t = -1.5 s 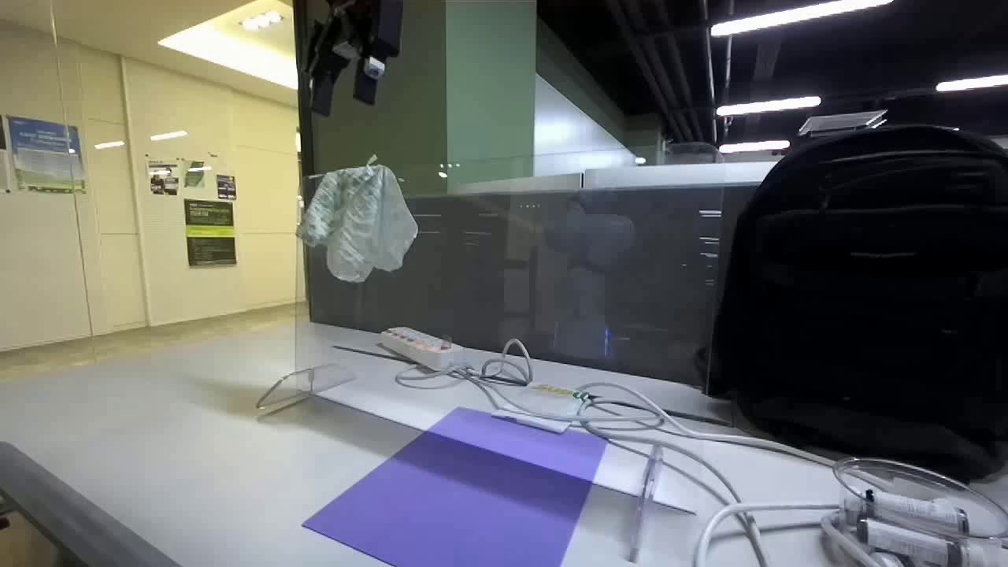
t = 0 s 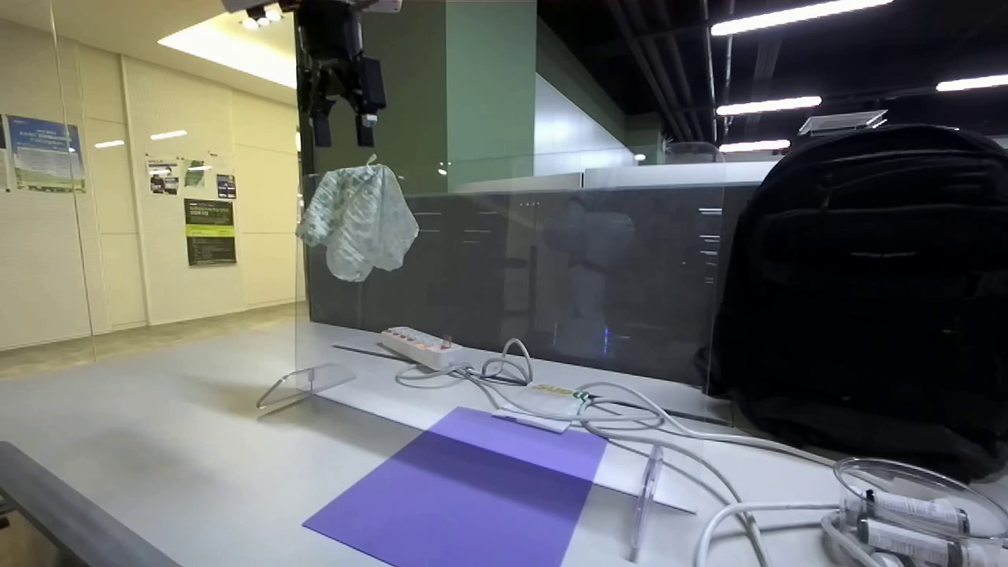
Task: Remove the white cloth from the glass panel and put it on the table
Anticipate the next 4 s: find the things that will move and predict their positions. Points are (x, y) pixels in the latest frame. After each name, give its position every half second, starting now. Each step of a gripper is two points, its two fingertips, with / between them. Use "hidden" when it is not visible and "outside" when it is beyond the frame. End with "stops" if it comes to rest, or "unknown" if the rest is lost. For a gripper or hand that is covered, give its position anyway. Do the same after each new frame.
white patterned cloth: (359, 221) (359, 221) (359, 221) (359, 221) (354, 217) (332, 232) (324, 312) (316, 397) (309, 482)
black robot gripper: (323, 145)/(365, 145) (329, 161)/(371, 163) (335, 178)/(380, 180) (340, 190)/(369, 194) (334, 194)/(343, 197) (306, 220)/(312, 223) (305, 246)/(311, 249) (306, 271)/(312, 275) (307, 296)/(313, 301)

